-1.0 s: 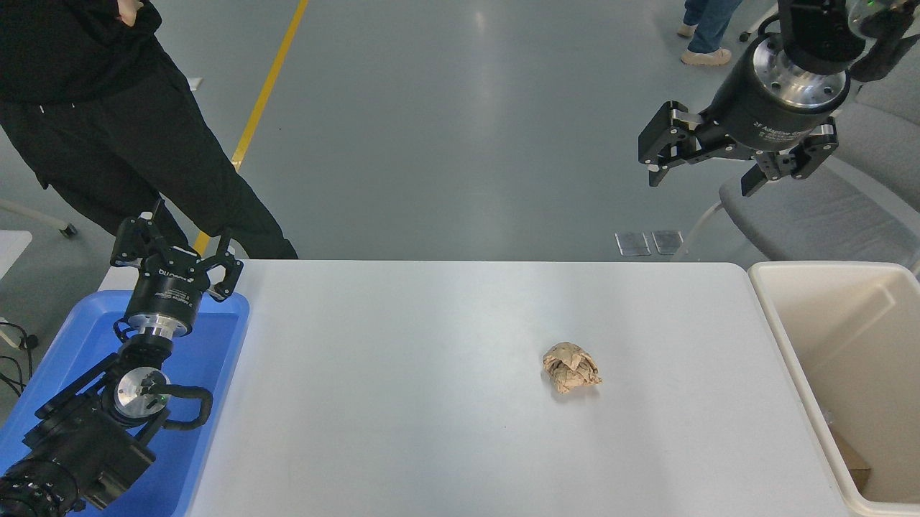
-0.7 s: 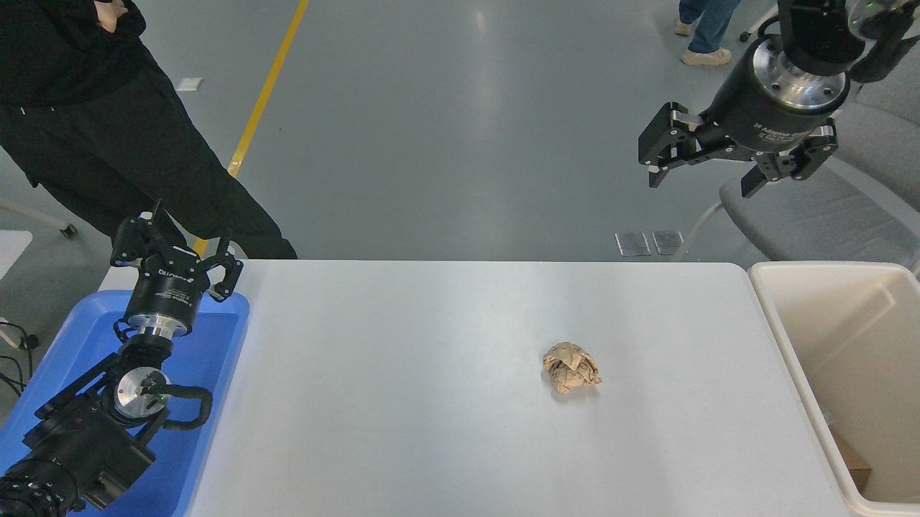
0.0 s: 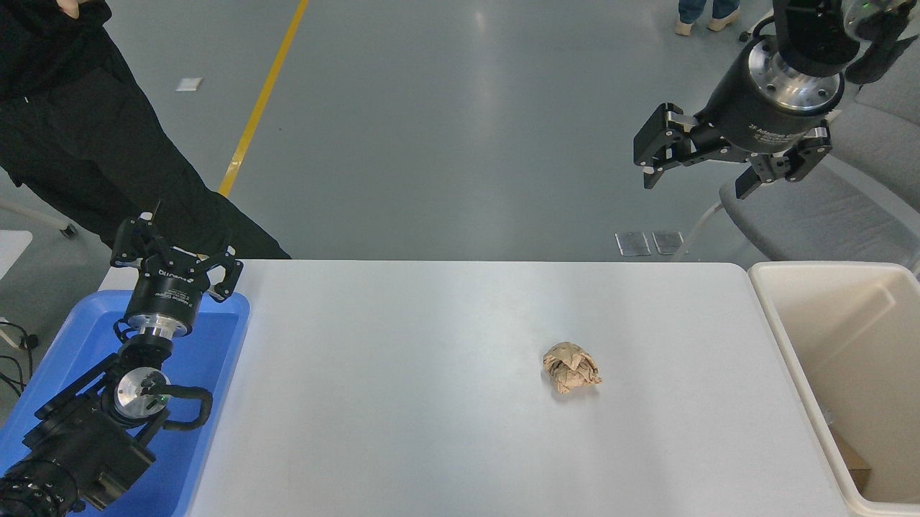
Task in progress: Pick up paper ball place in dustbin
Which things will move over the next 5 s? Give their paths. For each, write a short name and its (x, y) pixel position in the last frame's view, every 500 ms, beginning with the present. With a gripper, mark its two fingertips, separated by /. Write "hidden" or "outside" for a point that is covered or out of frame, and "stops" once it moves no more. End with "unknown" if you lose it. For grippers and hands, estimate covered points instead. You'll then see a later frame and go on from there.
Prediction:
crumpled brown paper ball: (572, 368) (572, 368) (572, 368) (572, 368) (572, 368) (572, 368) (572, 370) (562, 378) (562, 377) (601, 321) (661, 218)
robot's right gripper: (655, 185)/(739, 195) (647, 205)/(729, 216) (609, 277)/(683, 286) (604, 305)/(667, 318) (551, 341)/(607, 360) (555, 353)/(606, 373) (562, 354)/(609, 378) (567, 378)/(567, 378) (556, 378)/(556, 378) (603, 347)/(603, 347) (657, 202)/(657, 202)

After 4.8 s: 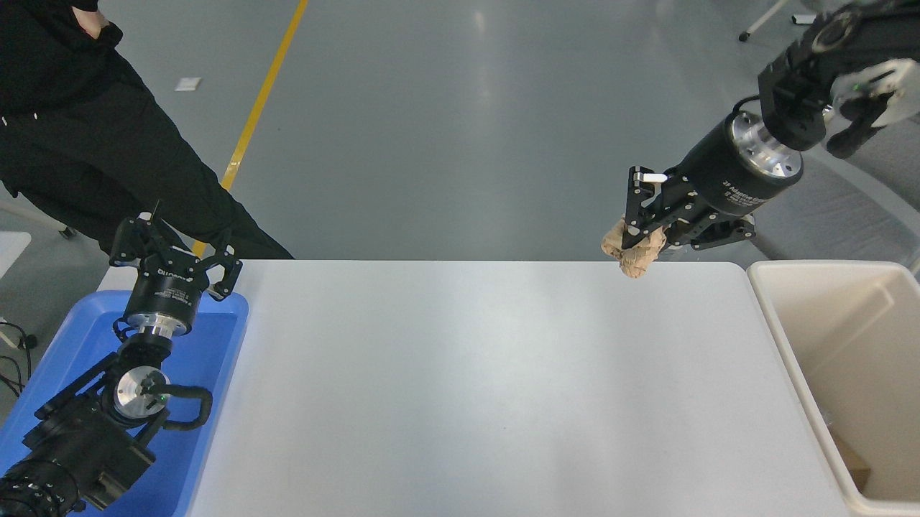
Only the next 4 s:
crumpled brown paper ball: (634, 246) (705, 173) (903, 192) (919, 317) (918, 359) (904, 396) (842, 421) hidden hidden
robot's right gripper: (639, 252)/(639, 252) (710, 178)/(710, 178) (915, 200)/(915, 200) outside outside (915, 359)/outside (915, 354)/outside (914, 334)/outside (806, 297)/(854, 349)

